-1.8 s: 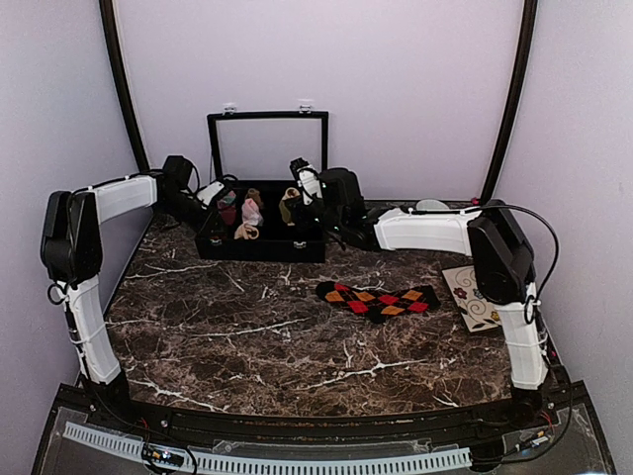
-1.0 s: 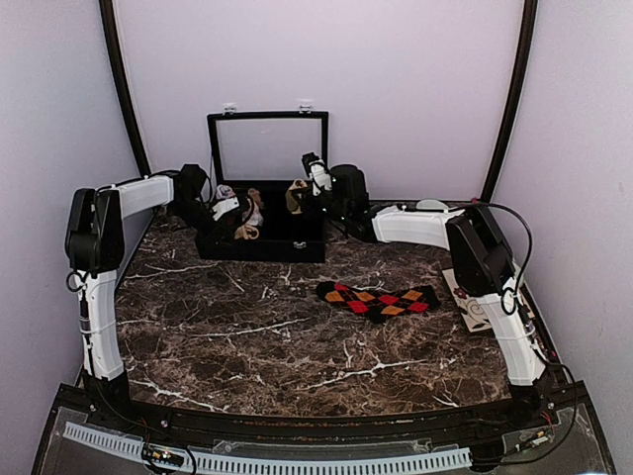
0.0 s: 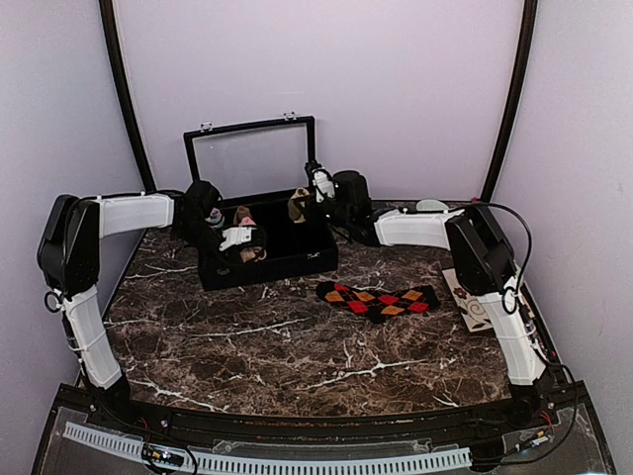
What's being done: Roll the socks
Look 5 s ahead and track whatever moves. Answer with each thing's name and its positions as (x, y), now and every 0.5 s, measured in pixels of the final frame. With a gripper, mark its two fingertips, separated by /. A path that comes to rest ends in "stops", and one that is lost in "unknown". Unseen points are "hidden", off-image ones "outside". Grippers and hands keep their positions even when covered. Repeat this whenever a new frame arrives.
black sock box with glass lid: (262, 218) (266, 238) (267, 240) (267, 241) (268, 242) (268, 242) (268, 242) (268, 242) (265, 239) (259, 230) (259, 230)
olive-tan rolled socks: (299, 205) (283, 219) (284, 223) (284, 228) (285, 233) (287, 239) (292, 240) (292, 240) (289, 237) (282, 230) (282, 230)
left gripper: (226, 269)/(233, 266) (223, 288)/(231, 284) (222, 285)/(231, 281) (222, 282)/(232, 278) (222, 280)/(233, 275) (227, 282)/(238, 277) (260, 292)/(271, 289) (286, 294)/(295, 291) (283, 290)/(292, 287) (263, 284)/(273, 281) (300, 312)/(314, 312)
right gripper: (296, 203)/(302, 212) (281, 217)/(287, 225) (281, 222)/(287, 230) (281, 226)/(288, 235) (281, 232)/(288, 240) (287, 234)/(297, 243) (331, 218)/(341, 235) (387, 286)/(395, 302) (411, 295)/(415, 312) (401, 310)/(406, 326) (408, 301)/(413, 316)

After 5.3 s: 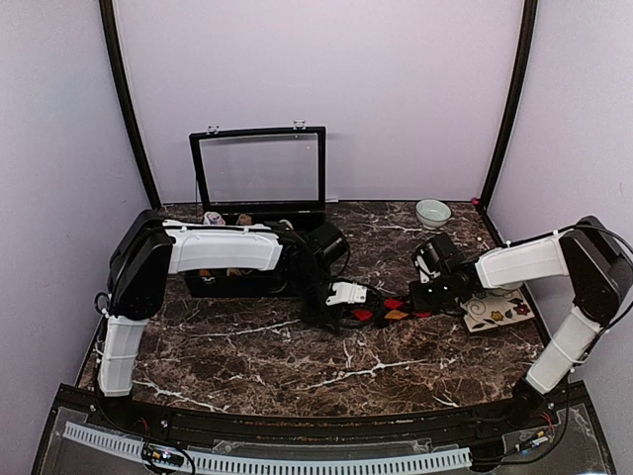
black, red and orange argyle socks: (376, 310) (374, 320) (373, 329) (372, 335) (373, 334) (373, 330) (374, 316) (374, 315) (367, 314) (358, 314) (349, 317)
left gripper: (319, 326)/(335, 328) (331, 315)/(345, 316) (343, 305)/(356, 304) (336, 296)/(349, 293) (298, 288)/(313, 284) (264, 282)/(281, 276) (253, 283)/(272, 279) (242, 282)/(260, 277) (236, 286)/(254, 282) (235, 305)/(255, 303) (242, 338)/(266, 342)
right gripper: (411, 297)/(416, 311) (399, 321)/(404, 336) (387, 346)/(392, 360) (379, 348)/(383, 362) (377, 314)/(383, 325) (375, 282)/(381, 292) (369, 270)/(375, 279) (365, 299)/(369, 311) (356, 328)/(360, 341) (345, 347)/(349, 361) (339, 346)/(346, 365)

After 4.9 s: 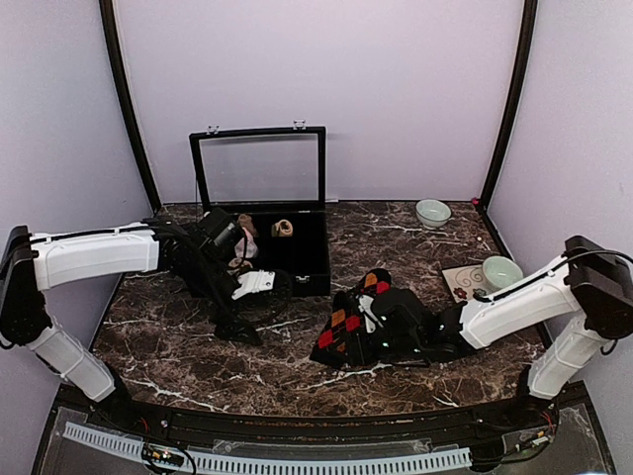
left gripper: (237, 339)/(261, 343) (258, 334)/(281, 338) (255, 326)/(277, 328) (250, 326)/(272, 329) (245, 328)/(267, 333) (251, 341)/(270, 346) (272, 366)/(289, 374) (296, 369)/(312, 374) (319, 367)/(334, 366) (322, 366)/(337, 364) (326, 365)/(342, 368)
right gripper: (334, 349)/(340, 364) (353, 337)/(366, 366) (327, 362)/(337, 381) (324, 365)/(333, 380) (324, 362)/(332, 376) (323, 358)/(330, 369) (325, 362)/(330, 371) (332, 361)/(336, 371) (338, 358)/(341, 369) (341, 357)/(344, 368) (353, 349)/(356, 363)

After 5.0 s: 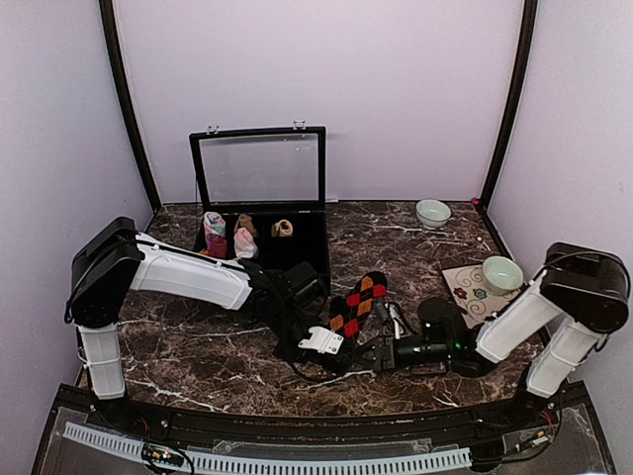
left gripper: (326, 365)/(342, 368) (316, 363)/(330, 365) (315, 362)/(327, 365) (318, 363)/(329, 363) (322, 364)/(333, 362) (322, 364)/(333, 362) (321, 366)/(332, 364) (316, 367)/(327, 365) (299, 362)/(312, 363) (276, 355)/(291, 361) (292, 373)/(310, 381)
right gripper: (353, 349)/(355, 363) (375, 330)/(391, 353) (383, 345)/(385, 369) (355, 365)/(354, 382) (329, 367)/(338, 382) (327, 369)/(335, 382) (331, 370)/(339, 381) (332, 367)/(339, 378) (332, 364)/(338, 374) (331, 360)/(335, 369) (335, 357)/(339, 368)

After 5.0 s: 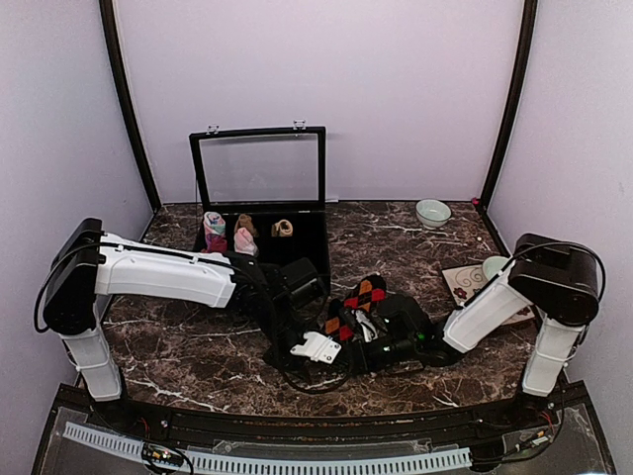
black, red and orange argyle socks: (351, 319) (351, 319) (351, 319) (351, 319) (349, 320) (346, 325) (345, 326) (345, 327) (344, 328) (343, 328) (337, 326)
left gripper: (292, 373)/(310, 381) (309, 370)/(328, 370) (325, 365)/(338, 365) (324, 364)/(337, 364) (319, 361)/(333, 361) (316, 366)/(328, 366) (316, 369)/(328, 367) (316, 370)/(328, 367) (315, 371)/(327, 368) (308, 376)/(322, 373) (294, 367)/(306, 365)
right gripper: (335, 357)/(339, 368) (334, 355)/(338, 367) (334, 355)/(338, 367) (337, 357)/(340, 369) (343, 363)/(346, 373) (338, 365)/(348, 392) (327, 374)/(333, 401) (318, 373)/(326, 393) (318, 374)/(328, 391) (322, 372)/(331, 390) (321, 367)/(331, 389)

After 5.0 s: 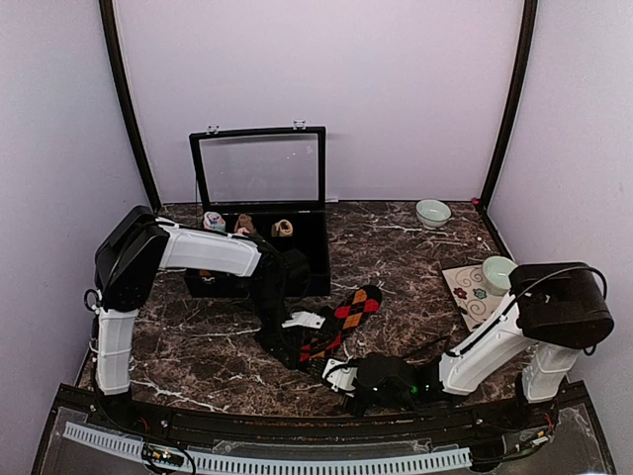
black, red and orange argyle socks: (337, 326) (338, 327) (339, 327) (340, 327) (340, 327) (340, 327) (339, 327) (340, 329) (343, 335) stops
left gripper: (294, 368)/(306, 365) (298, 361)/(309, 359) (301, 363)/(312, 361) (303, 365)/(314, 363) (305, 366)/(316, 363) (307, 368)/(318, 365) (298, 369)/(310, 365) (283, 370)/(297, 369) (276, 373)/(291, 377) (286, 378)/(302, 383) (301, 381)/(318, 384)
right gripper: (318, 368)/(329, 389) (349, 357)/(348, 391) (334, 365)/(329, 394) (315, 367)/(319, 391) (315, 366)/(322, 386) (314, 364)/(323, 382) (313, 362)/(321, 377) (315, 366)/(322, 377) (318, 374)/(324, 384) (322, 377)/(328, 387) (327, 376)/(332, 386)

